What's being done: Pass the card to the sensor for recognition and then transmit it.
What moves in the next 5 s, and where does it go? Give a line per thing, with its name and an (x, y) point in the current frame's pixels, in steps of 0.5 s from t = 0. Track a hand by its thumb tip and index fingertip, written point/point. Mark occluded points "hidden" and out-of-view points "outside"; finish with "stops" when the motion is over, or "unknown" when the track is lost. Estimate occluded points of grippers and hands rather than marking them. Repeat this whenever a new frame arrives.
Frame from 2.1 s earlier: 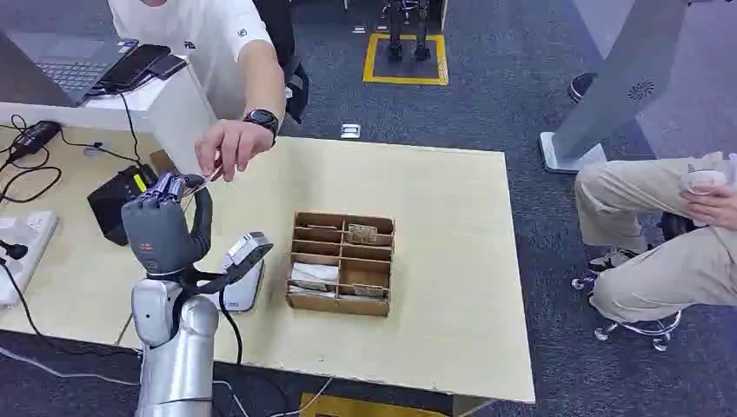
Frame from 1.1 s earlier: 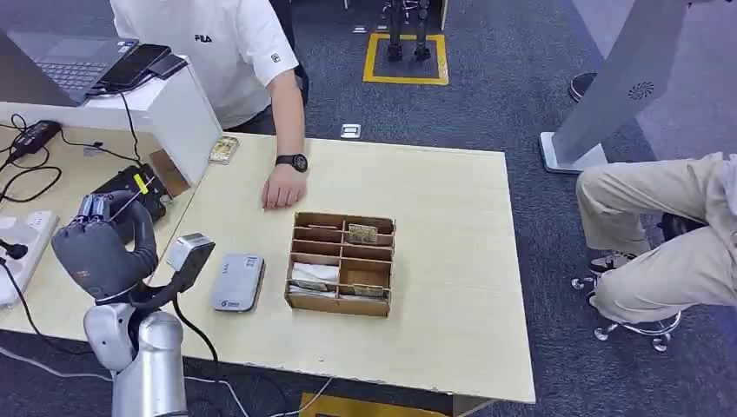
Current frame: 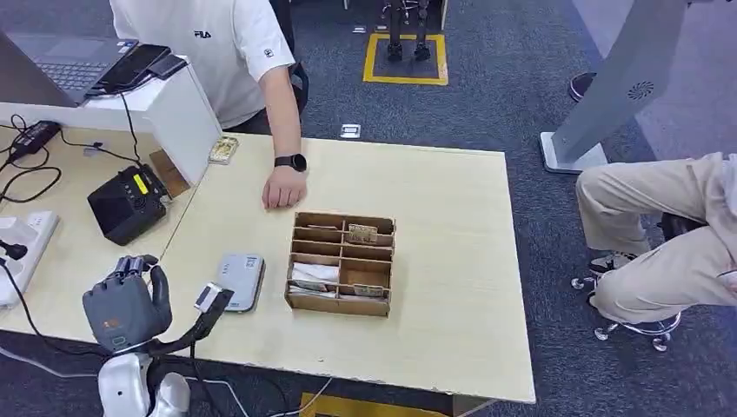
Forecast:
pale printed card: (139, 271) (169, 284) (198, 297) (219, 304) (226, 301) (233, 291) (251, 275) (272, 259) (285, 248) (289, 233) (294, 218)
gray robot hand: (152, 266)/(147, 260) (176, 280)/(172, 275) (201, 294)/(196, 290) (219, 302)/(214, 298) (227, 304)/(223, 297) (232, 294)/(228, 284) (242, 257)/(216, 235) (254, 214)/(200, 177) (263, 174)/(191, 127) (260, 188)/(186, 143) (256, 202)/(182, 159)
human hand with watch on the left: (265, 197)/(266, 208) (250, 210)/(254, 228) (235, 223)/(242, 247) (228, 229)/(237, 254) (233, 224)/(243, 244) (243, 203)/(248, 216) (255, 202)/(263, 212) (268, 207)/(280, 215) (271, 219)/(292, 219) (280, 212)/(295, 213) (289, 204)/(299, 207)
human hand on the right: (731, 273)/(720, 279) (725, 273)/(714, 279) (720, 272)/(707, 279) (709, 270)/(695, 278) (689, 265)/(672, 278) (684, 259)/(665, 271) (698, 205)/(671, 216) (716, 138)/(679, 149) (729, 100)/(686, 113) outside outside

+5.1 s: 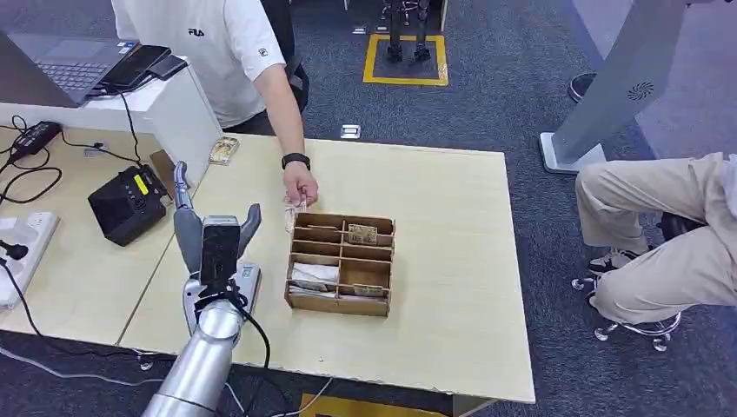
pale printed card: (295, 215) (264, 157) (234, 98) (239, 127) (247, 160) stops
gray robot hand: (256, 205)/(181, 162) (281, 244)/(211, 181) (307, 284)/(241, 199) (324, 277)/(272, 197) (316, 256)/(266, 185) (327, 286)/(283, 206) (358, 320)/(344, 242) (352, 314)/(364, 250) (342, 309)/(360, 248) (335, 297)/(350, 239) (329, 295)/(344, 237)
human hand with watch on the left: (291, 203)/(299, 206) (267, 152)/(270, 157) (243, 101)/(241, 108) (246, 123)/(251, 130) (249, 156)/(259, 163) (246, 157)/(252, 163) (241, 153)/(244, 160) stops
human hand on the right: outside outside outside outside outside outside (735, 142)/(730, 154) (729, 142)/(709, 146) (722, 146)/(697, 150) (714, 154)/(689, 159) (707, 160)/(682, 168)

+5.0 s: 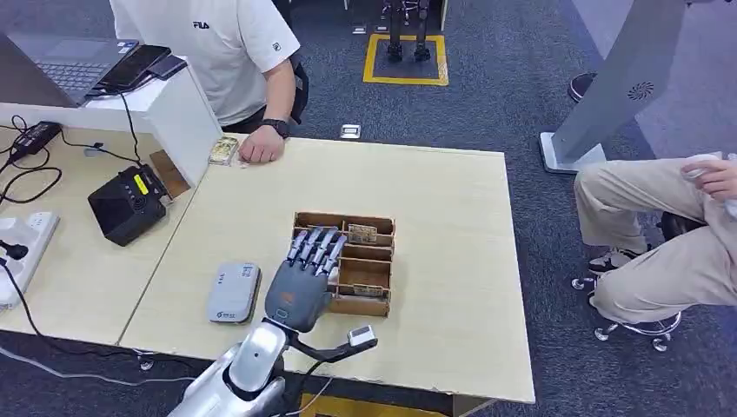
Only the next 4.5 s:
yellow-green printed card: hidden hidden hidden hidden hidden hidden (325, 280) (318, 260) (317, 234) (313, 215)
gray robot hand: (329, 295)/(344, 237) (320, 287)/(332, 228) (319, 286)/(327, 245) (319, 287)/(325, 262) (318, 285)/(326, 267) (319, 278)/(328, 264) (320, 275)/(328, 263) (305, 245)/(311, 238) (298, 221)/(305, 213) (299, 205)/(305, 197)
human hand with watch on the left: (241, 153)/(244, 160) (241, 153)/(244, 160) (241, 153)/(244, 160) (241, 153)/(244, 160) (241, 153)/(244, 160) (241, 153)/(244, 160) (241, 153)/(244, 160) (254, 142)/(257, 147) (328, 173)/(314, 198) (319, 195)/(312, 204)
human hand on the right: (707, 160)/(682, 168) (705, 165)/(681, 173) (703, 171)/(680, 181) (703, 171)/(683, 183) (707, 167)/(690, 178) (715, 158)/(694, 165) (720, 155)/(697, 161) (720, 127)/(692, 130) (707, 115)/(670, 128) (671, 115)/(639, 130)

